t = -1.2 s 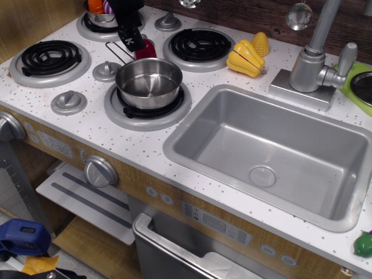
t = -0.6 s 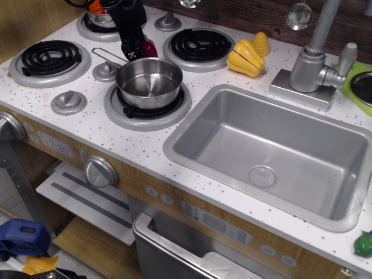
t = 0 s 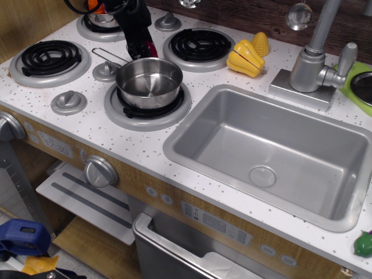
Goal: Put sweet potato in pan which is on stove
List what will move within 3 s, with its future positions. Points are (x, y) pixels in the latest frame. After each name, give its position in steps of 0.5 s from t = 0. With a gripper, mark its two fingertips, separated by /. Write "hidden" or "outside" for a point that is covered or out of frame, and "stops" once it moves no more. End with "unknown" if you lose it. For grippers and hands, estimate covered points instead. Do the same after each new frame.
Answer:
dark red sweet potato: (146, 53) (150, 51) (145, 43) (149, 31) (149, 43) (149, 61) (149, 78)
black robot gripper: (139, 65)/(149, 58) (144, 63)/(154, 55) (144, 52)/(147, 42) (153, 39)/(146, 25) (157, 50)/(144, 36) (159, 65)/(144, 52) (161, 80)/(145, 67)

